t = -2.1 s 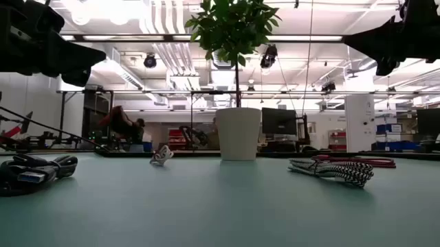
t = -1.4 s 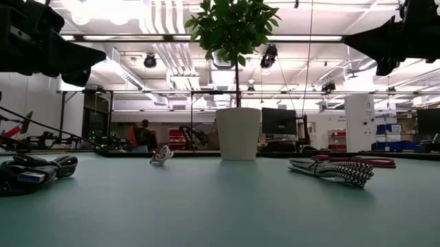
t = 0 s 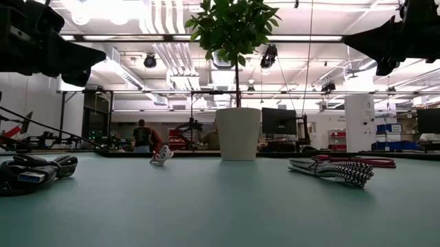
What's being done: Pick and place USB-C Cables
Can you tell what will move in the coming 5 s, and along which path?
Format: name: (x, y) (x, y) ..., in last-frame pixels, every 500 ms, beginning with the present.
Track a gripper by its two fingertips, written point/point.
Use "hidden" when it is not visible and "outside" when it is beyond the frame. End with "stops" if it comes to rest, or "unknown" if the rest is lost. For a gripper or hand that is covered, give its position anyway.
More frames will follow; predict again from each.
left gripper: (106, 55)/(104, 57) (106, 55)/(104, 57) (106, 48)/(104, 51) (103, 17)/(102, 20) (98, 1)/(96, 4) (107, 4)/(106, 6) (111, 7)/(110, 10) (113, 10)/(112, 14) (115, 13)/(114, 16) stops
right gripper: (343, 39)/(344, 41) (343, 39)/(344, 41) (343, 39)/(344, 41) (343, 38)/(344, 40) (346, 29)/(348, 32) (349, 23)/(350, 25) (335, 31)/(337, 34) (318, 43)/(320, 46) (313, 55)/(316, 57) (329, 65)/(333, 64) (337, 90)/(342, 89)

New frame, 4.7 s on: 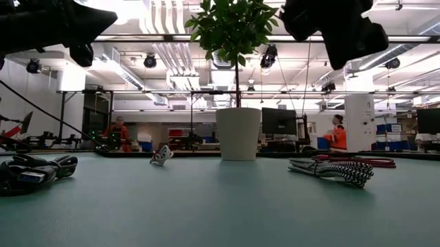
black-and-white braided cable: (331, 171) (331, 171) (331, 171) (331, 171) (330, 169) (324, 161) (318, 153) (215, 118) (166, 75) (165, 47) (200, 33)
left gripper: (117, 15)/(115, 19) (117, 15)/(115, 19) (118, 18)/(117, 21) (120, 21)/(118, 24) (120, 22)/(118, 25) (120, 22)/(118, 25) (120, 22)/(118, 25) (120, 22)/(118, 25) (120, 18)/(118, 21) (136, 13)/(133, 15) (174, 8)/(170, 9)
right gripper: (335, 69)/(339, 67) (339, 103)/(344, 103) (317, 126)/(332, 126) (294, 148)/(318, 147) (293, 172)/(313, 163) (286, 163)/(299, 156) (278, 155)/(286, 150) (185, 106)/(192, 103) (146, 50)/(151, 50) (151, 17)/(155, 19) (190, 10)/(194, 11)

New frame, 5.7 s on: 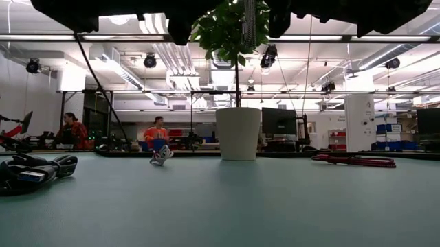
black-and-white braided cable: (250, 14) (250, 14) (251, 14) (245, 18) (236, 24) hidden hidden hidden hidden hidden hidden
left gripper: (227, 1)/(221, 0) (240, 8)/(233, 10) (250, 8)/(243, 12) (252, 10)/(246, 14) (250, 16)/(246, 18) outside outside outside outside outside outside

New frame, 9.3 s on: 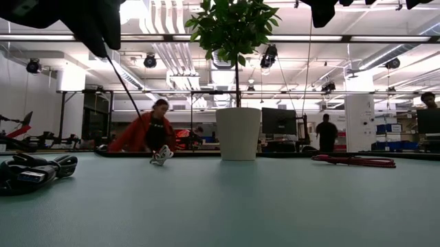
bundled black USB cable: (34, 174) (34, 174) (34, 174) (34, 174) (34, 174) (31, 174) (26, 175) (34, 170) (107, 104) (165, 15) (167, 9)
left gripper: (102, 57)/(115, 49) (110, 84)/(123, 79) (108, 110)/(121, 108) (72, 132)/(88, 133) (51, 142)/(79, 142) (40, 163)/(74, 162) (33, 177)/(64, 177) (38, 180)/(55, 179) (126, 102)/(133, 104) outside outside

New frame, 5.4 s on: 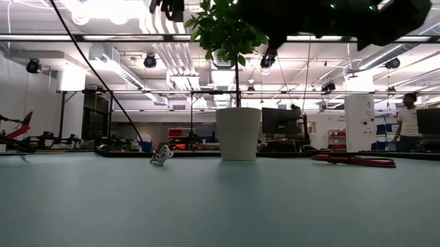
bundled black USB cable: (168, 4) (156, 4) (152, 4) (156, 3) (159, 4) (156, 14) (93, 41) hidden hidden hidden hidden
left gripper: outside outside outside outside outside (166, 7)/(164, 10) (111, 41)/(114, 43) outside outside outside outside
right gripper: (230, 10)/(237, 8) outside outside outside outside (202, 0)/(209, 2) (204, 3)/(210, 5) (208, 12)/(214, 8) (212, 27)/(218, 18) (216, 41)/(223, 34) (218, 45)/(225, 39)

